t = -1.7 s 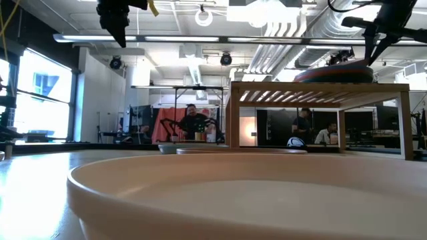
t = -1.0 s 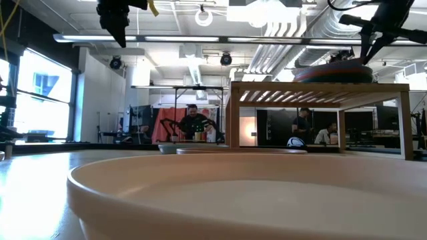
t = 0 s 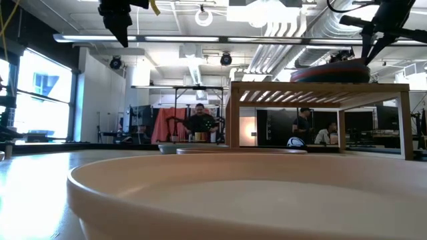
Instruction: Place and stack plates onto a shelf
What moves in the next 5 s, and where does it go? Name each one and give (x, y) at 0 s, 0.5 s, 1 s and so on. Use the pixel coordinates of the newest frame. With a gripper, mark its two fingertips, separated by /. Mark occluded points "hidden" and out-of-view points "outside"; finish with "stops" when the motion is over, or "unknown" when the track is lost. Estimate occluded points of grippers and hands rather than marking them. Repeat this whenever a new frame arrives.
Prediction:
stack of coloured plates: (330, 75) (330, 75) (330, 75) (328, 75) (327, 75) (327, 75) (328, 75) (327, 75) (325, 75) (322, 75) (321, 75)
robot's left gripper: (127, 44)/(127, 47) (127, 44)/(127, 47) (127, 44)/(127, 47) (127, 44)/(127, 47) (127, 44)/(127, 47) (127, 44)/(127, 47) (127, 44)/(127, 47) (127, 44)/(128, 46) (130, 43)/(131, 46) (128, 47)/(129, 49) (120, 61)/(121, 63)
robot's right gripper: (362, 66)/(362, 66) (364, 66)/(364, 66) (364, 66)/(365, 66) (356, 63)/(365, 66) (356, 63)/(365, 66) (357, 63)/(366, 66) (353, 61)/(362, 65) (347, 59)/(355, 63) (344, 58)/(352, 62) (322, 41)/(328, 47) (301, 8)/(304, 16)

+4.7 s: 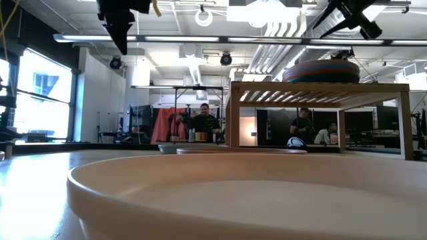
salmon orange plate: (242, 154) (242, 154) (242, 154) (242, 154) (242, 154) (242, 154) (242, 154) (242, 154) (242, 154) (247, 144) (224, 92)
robot's left gripper: (125, 53)/(126, 54) (119, 65)/(120, 66) (118, 69)/(119, 70) (115, 70)/(119, 69) (111, 64)/(117, 62) (105, 56)/(111, 54) (101, 53)/(107, 50) stops
robot's right gripper: (313, 31)/(318, 37) outside outside (254, 10)/(258, 24) (281, 56)/(275, 69) (288, 121)/(280, 127) (287, 146)/(279, 148) (286, 154)/(278, 154) (293, 167)/(284, 165) (288, 159)/(288, 159) (250, 65)/(250, 65)

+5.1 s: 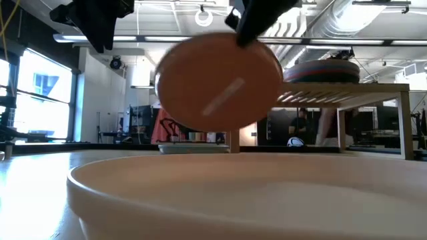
dusty pink plate: (322, 69) (322, 69) (322, 69) (322, 69) (322, 69) (322, 69) (331, 69) (334, 69) stops
stack of coloured plates: (321, 75) (321, 75) (321, 75) (321, 75) (321, 75) (321, 75) (330, 75) (334, 75) stops
salmon orange plate: (219, 82) (225, 72) (232, 63) (238, 53) (240, 65) (248, 72) (260, 75) (262, 76) (264, 77) (266, 80) (266, 82)
robot's left gripper: (103, 53)/(110, 51) (105, 54)/(111, 51) (106, 54)/(112, 51) (116, 59)/(120, 58) (120, 64)/(122, 64) stops
robot's right gripper: (244, 46)/(244, 46) (243, 13)/(243, 13) (237, 23)/(237, 23) (230, 40)/(230, 40) (229, 50)/(229, 50) (235, 61)/(235, 61) (246, 67)/(246, 67) (247, 67)/(247, 67) (250, 71)/(250, 71) (251, 73)/(252, 74) (248, 71)/(251, 72)

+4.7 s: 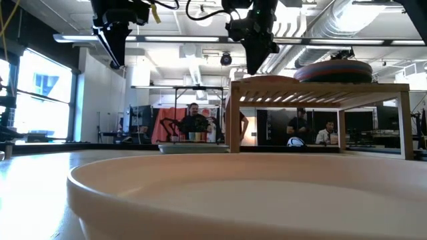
grey-green plate: (193, 149) (193, 149) (193, 149) (193, 149) (193, 149) (193, 149) (193, 149) (193, 149) (193, 149) (187, 149) (181, 147)
robot's left gripper: (121, 66)/(123, 66) (130, 65)/(132, 65) (142, 74)/(141, 75) (162, 86)/(161, 86) (166, 116)/(163, 117) (154, 121)/(150, 123) (168, 127)/(164, 129) (168, 140)/(165, 143) (171, 145)/(167, 148) (170, 150)/(166, 153) (166, 152)/(166, 152)
robot's right gripper: (251, 73)/(252, 74) (241, 54)/(243, 56) outside/(244, 3) outside/(257, 1) stops

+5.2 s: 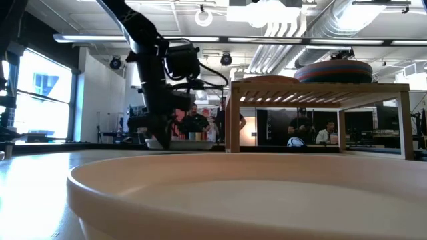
grey-green plate: (179, 145) (166, 135) (161, 100) (180, 55) (195, 44) (203, 49) (208, 49) (212, 48) (216, 43) (217, 43) (224, 49)
robot's left gripper: (168, 147)/(168, 147) (158, 135)/(158, 135) (157, 101)/(157, 101) (172, 51)/(172, 51) (181, 55)/(181, 55) (190, 64)/(189, 64) (194, 61)/(194, 61) (196, 58)/(196, 59) (198, 56)/(198, 57) (201, 56)/(200, 58) (197, 52)/(196, 56)
robot's right gripper: outside/(256, 1) outside/(256, 1) (255, 1)/(256, 3) (256, 13)/(259, 13) (244, 16)/(247, 17) (242, 23)/(246, 25) (239, 33)/(243, 34) (240, 35)/(243, 37) (240, 38)/(240, 38) (240, 38)/(240, 38) (246, 42)/(246, 42)

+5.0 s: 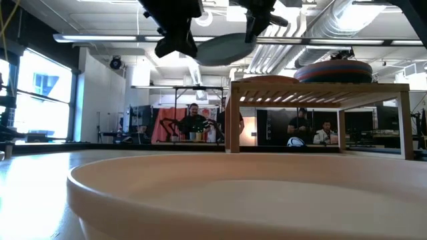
grey-green plate: (225, 49) (245, 51) (255, 61) (257, 71) (263, 75) (265, 77) stops
robot's left gripper: (197, 52)/(196, 56) (194, 51)/(195, 54) (194, 51)/(195, 54) (194, 51)/(195, 54) (193, 52)/(194, 55) (193, 52)/(194, 55) (193, 52)/(194, 55) (193, 52)/(194, 55) (193, 52)/(194, 55) (170, 71)/(171, 73) (138, 88)/(140, 89)
robot's right gripper: (248, 42)/(248, 42) (265, 44)/(265, 44) (269, 56)/(269, 56) (273, 74)/(273, 74) (277, 75)/(277, 75) (278, 76)/(278, 76) (277, 77)/(277, 77) (276, 77)/(276, 77) (275, 76)/(278, 78) (268, 49)/(271, 53) (272, 36)/(273, 42)

